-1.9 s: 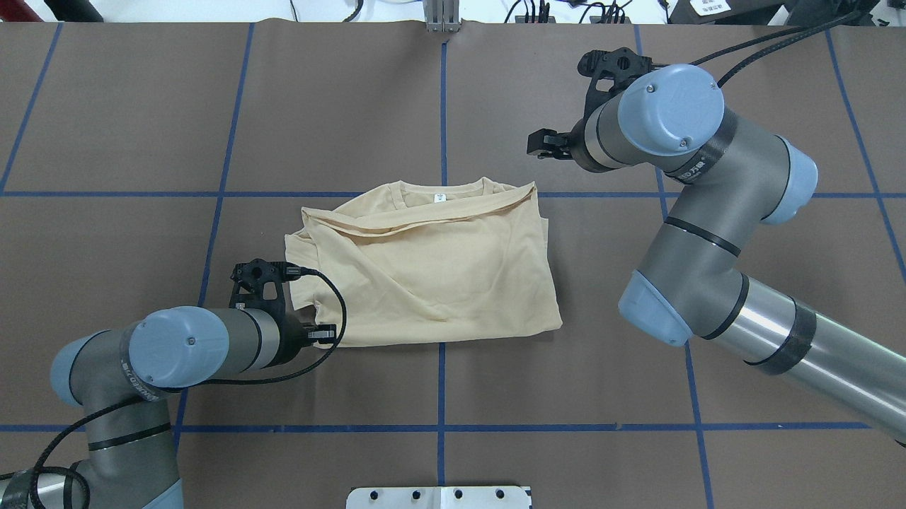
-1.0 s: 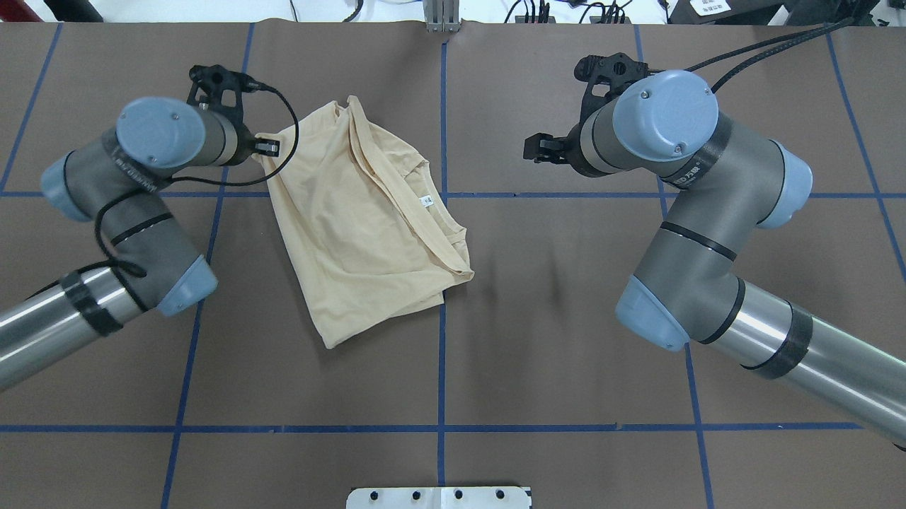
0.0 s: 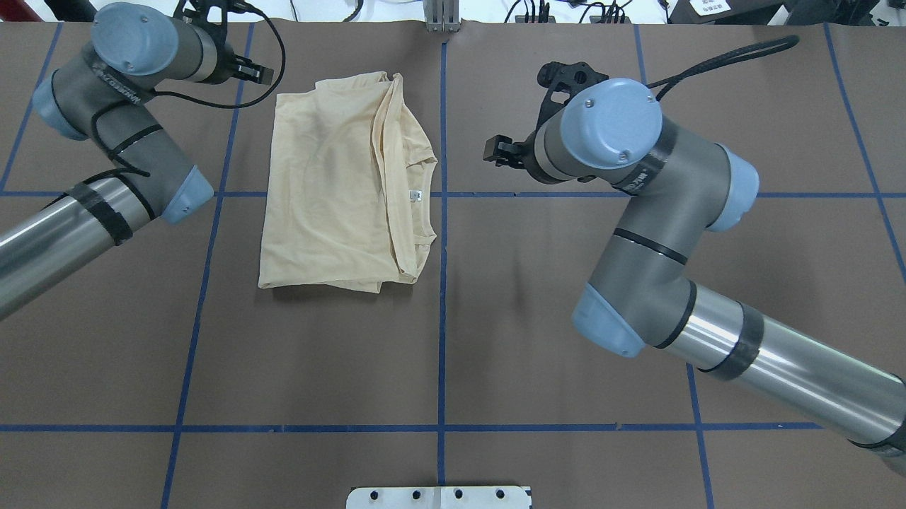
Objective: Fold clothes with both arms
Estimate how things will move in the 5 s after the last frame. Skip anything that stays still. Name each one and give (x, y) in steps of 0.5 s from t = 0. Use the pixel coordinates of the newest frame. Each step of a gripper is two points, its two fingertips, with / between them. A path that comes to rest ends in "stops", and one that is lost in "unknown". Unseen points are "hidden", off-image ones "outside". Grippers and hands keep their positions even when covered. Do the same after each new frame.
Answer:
cream T-shirt: (343, 189) (343, 189) (343, 189) (343, 189) (343, 189) (345, 191) (371, 207) (396, 224) (411, 237) stops
robot's left gripper: (231, 62)/(266, 75) (201, 72)/(248, 90) (202, 74)/(249, 92) stops
robot's right gripper: (499, 161)/(553, 173) (437, 171)/(481, 191) (425, 209)/(454, 222) (423, 221)/(446, 231) (418, 235)/(438, 243) (420, 240)/(430, 244) (425, 234)/(426, 234) (486, 261)/(487, 261) (498, 305)/(499, 305) (500, 295)/(504, 296) (481, 221)/(521, 229)

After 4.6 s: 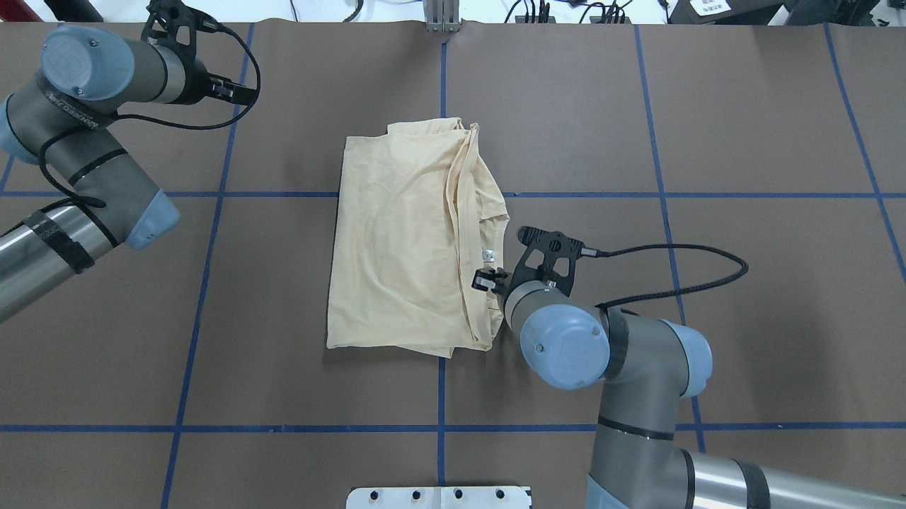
robot's right gripper: (499, 276)/(512, 279) (465, 203)/(516, 213) (442, 180)/(492, 182) (431, 187)/(473, 187) (443, 198)/(457, 198) (458, 199)/(458, 199) (506, 208)/(506, 208) (504, 206)/(513, 204) (476, 224)/(501, 224) (447, 286)/(483, 288) (444, 292)/(489, 291)

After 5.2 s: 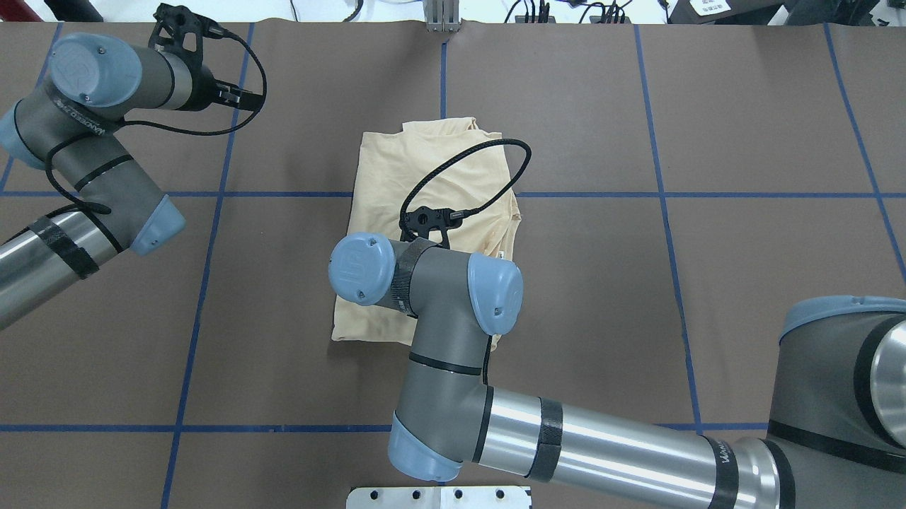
robot's right gripper: (447, 294)/(495, 291) (468, 298)/(517, 293) (473, 299)/(523, 294) (504, 303)/(554, 296) (538, 310)/(592, 301) (473, 288)/(524, 283) (475, 280)/(495, 278) (478, 279)/(489, 278) (471, 277)/(486, 276) (478, 277)/(480, 277) (499, 282)/(500, 282)

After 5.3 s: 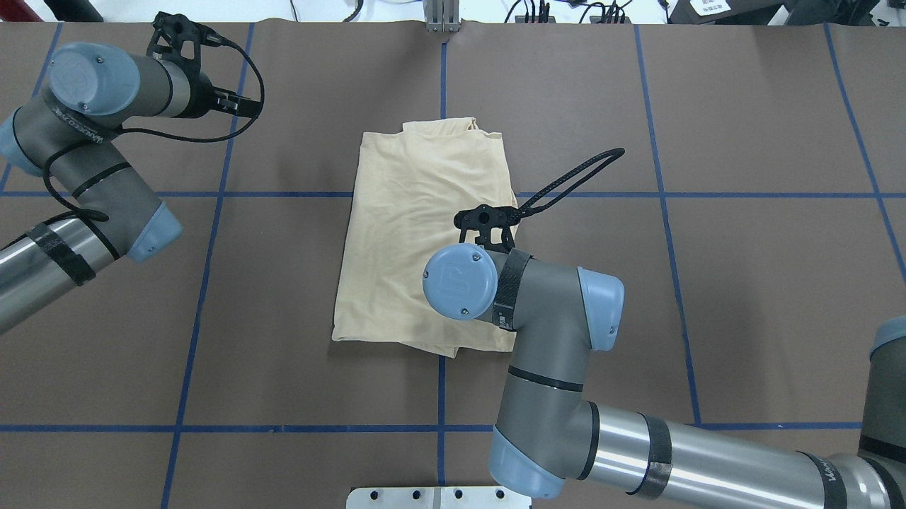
robot's left gripper: (210, 91)/(257, 107) (219, 91)/(265, 107) (245, 146)/(291, 154) (311, 262)/(357, 259) (327, 319)/(362, 310) (331, 328)/(358, 319) (335, 334)/(361, 325) (349, 330)/(351, 330) stops
robot's right gripper: (510, 284)/(511, 284) (495, 268)/(527, 267) (517, 267)/(576, 265) (538, 272)/(596, 272) (537, 273)/(596, 273) (535, 273)/(594, 273) (535, 273)/(593, 273) (533, 276)/(591, 276) (512, 288)/(564, 299) (476, 281)/(512, 299) (471, 297)/(504, 317)

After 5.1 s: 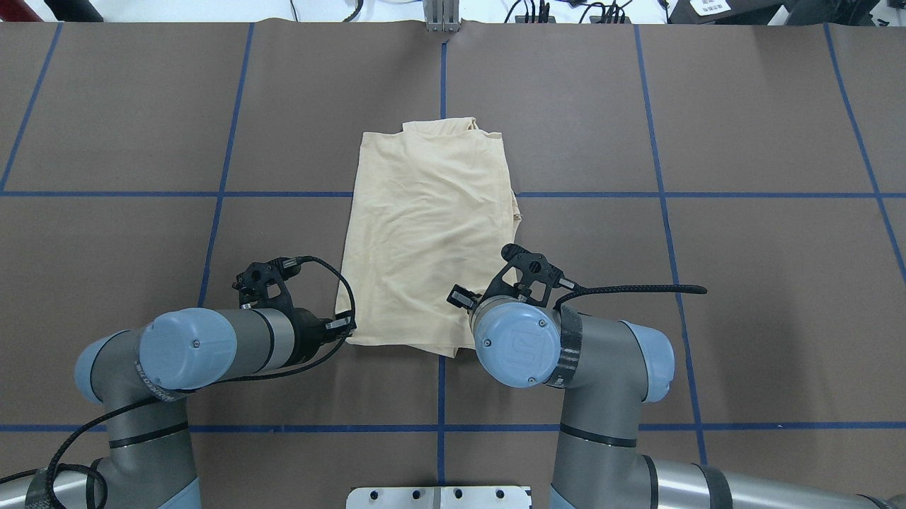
cream T-shirt: (430, 239) (430, 239) (430, 239) (430, 239) (430, 239) (431, 241) (437, 262) (444, 283) (444, 288) (443, 290) (440, 274)
robot's left gripper: (348, 330)/(350, 329) (347, 325)/(349, 325) (349, 325)/(350, 324) (348, 325)/(350, 324) (349, 325)/(351, 324) (350, 324)/(352, 324) (357, 323)/(359, 323) (372, 345)/(374, 344) (378, 388)/(380, 387) (374, 352)/(376, 351) (368, 258)/(370, 257)
robot's right gripper: (470, 300)/(504, 319) (467, 313)/(500, 333) (466, 321)/(495, 340) (464, 325)/(489, 341) (466, 325)/(480, 335) (470, 327)/(473, 329) (474, 318)/(476, 320) (487, 359)/(490, 361) (496, 384)/(498, 386) (498, 317)/(500, 319) (494, 254)/(496, 256)

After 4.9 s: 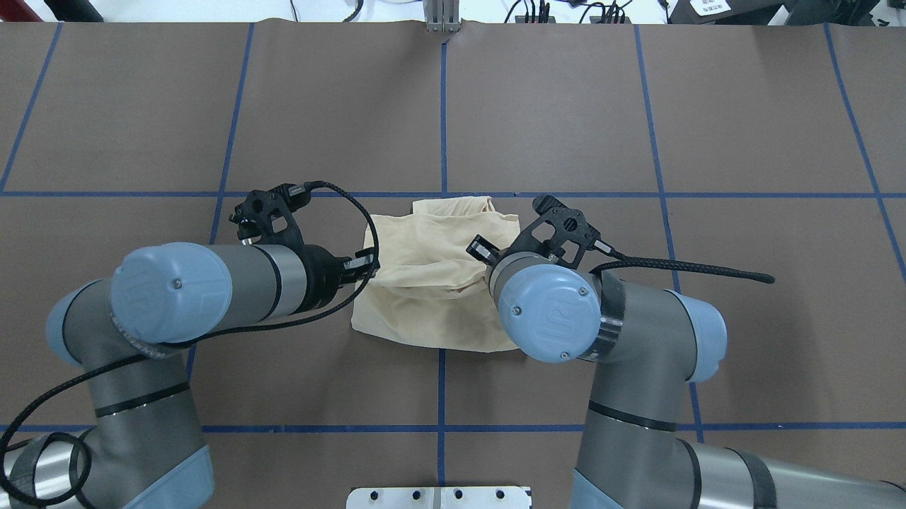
cream T-shirt: (440, 276) (438, 263) (438, 259) stops
robot's left gripper: (370, 272)/(372, 271) (362, 211)/(364, 211) (366, 205)/(368, 204) (362, 201)/(364, 201) (320, 175)/(359, 171) (272, 142)/(325, 146) (150, 94)/(206, 113) outside/(31, 99) outside outside outside
robot's right gripper: (499, 262)/(501, 264) (479, 229)/(481, 231) (483, 214)/(485, 215) (492, 195)/(498, 199) (484, 169)/(520, 187) (460, 169)/(512, 187) (578, 128)/(638, 134) (803, 117)/(870, 111) outside outside outside

